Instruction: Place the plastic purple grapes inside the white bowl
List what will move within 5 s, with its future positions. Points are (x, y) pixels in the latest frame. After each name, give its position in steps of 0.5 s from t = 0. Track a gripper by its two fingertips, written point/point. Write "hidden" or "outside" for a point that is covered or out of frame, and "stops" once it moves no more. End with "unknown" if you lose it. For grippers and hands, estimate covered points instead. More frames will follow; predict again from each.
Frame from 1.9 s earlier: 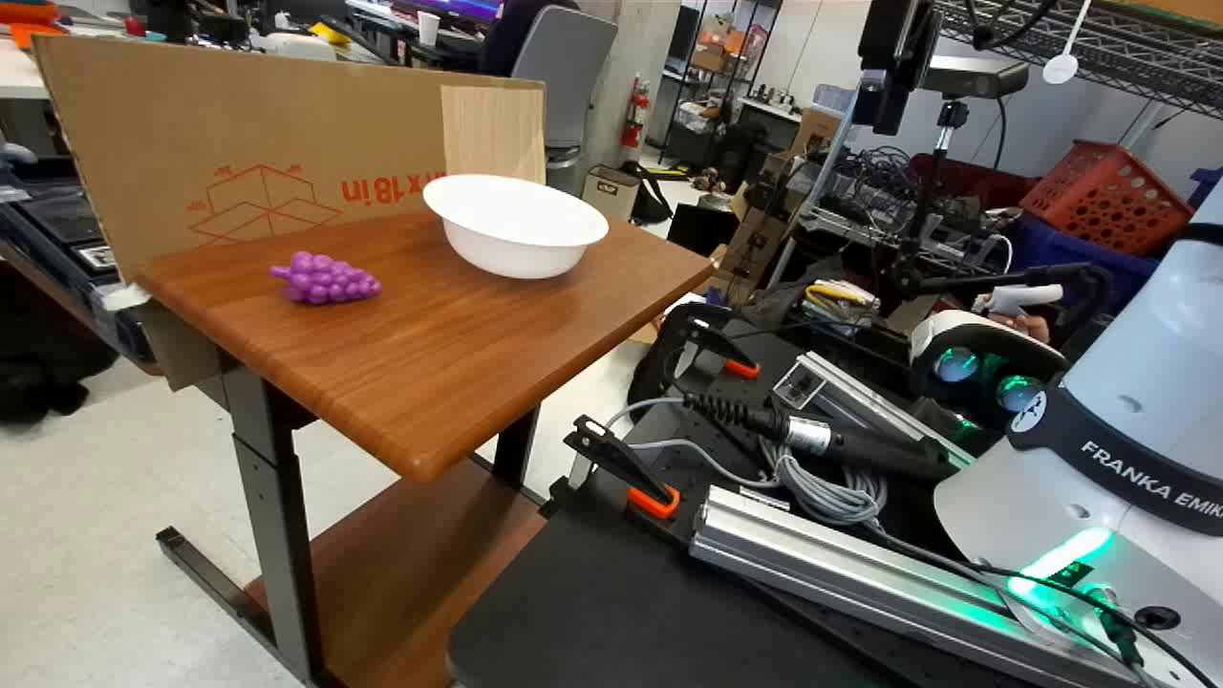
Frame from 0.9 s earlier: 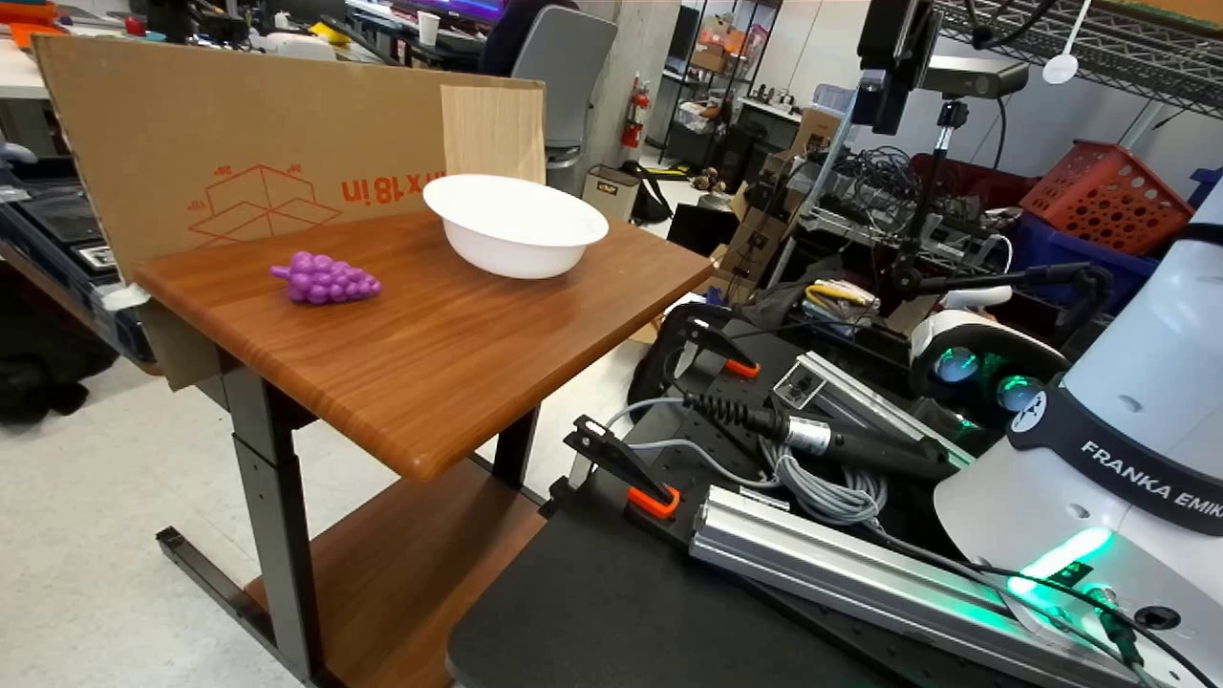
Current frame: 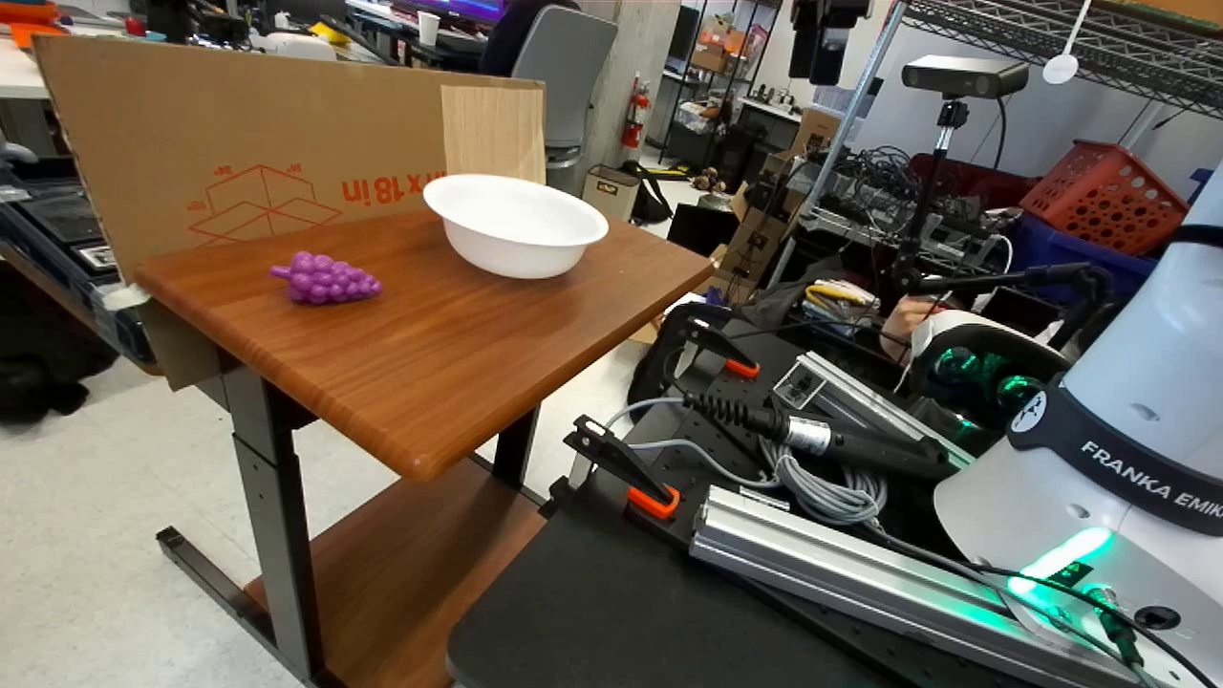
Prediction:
black robot gripper: (799, 76)/(824, 84) (754, 67)/(808, 82) (661, 69)/(724, 99) (544, 109)/(609, 144) (449, 141)/(493, 174) (417, 195)/(439, 196) (384, 249)/(385, 219) (376, 258)/(370, 224) (398, 259)/(388, 225) (414, 251)/(402, 217) (431, 229)/(415, 198)

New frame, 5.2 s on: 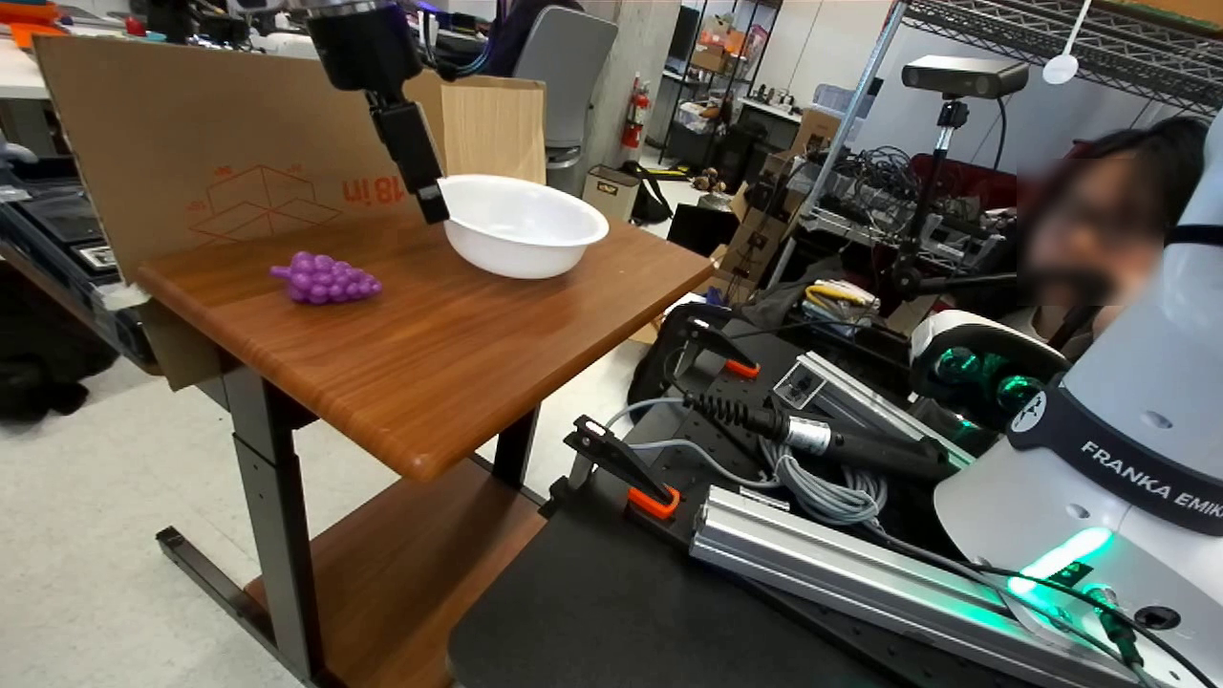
purple plastic grapes: (327, 279) (327, 279) (327, 279) (327, 279) (327, 279) (327, 279) (327, 279) (327, 279) (323, 274) (330, 215) (418, 141)
black robot gripper: (438, 220)/(420, 191) (459, 227)/(428, 201) (470, 226)/(434, 201) (467, 227)/(431, 202) (383, 262)/(338, 224) (318, 303)/(270, 259) (292, 292)/(254, 244) (315, 300)/(285, 251) (340, 309)/(318, 269) (342, 249)/(332, 226) (420, 172)/(419, 158)

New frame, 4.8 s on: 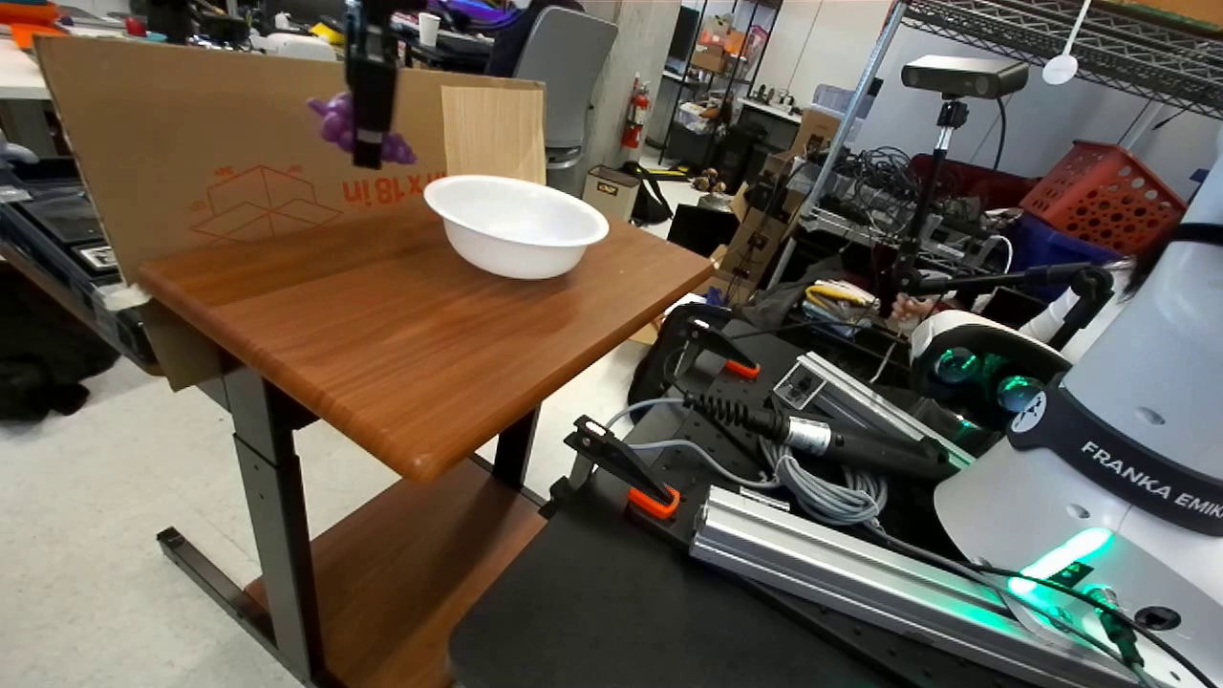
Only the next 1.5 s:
purple plastic grapes: (361, 130) (503, 157) (506, 196) (499, 236)
black robot gripper: (367, 166)/(361, 149) (500, 181)/(505, 171) (492, 186)/(506, 171) (475, 191)/(497, 170)

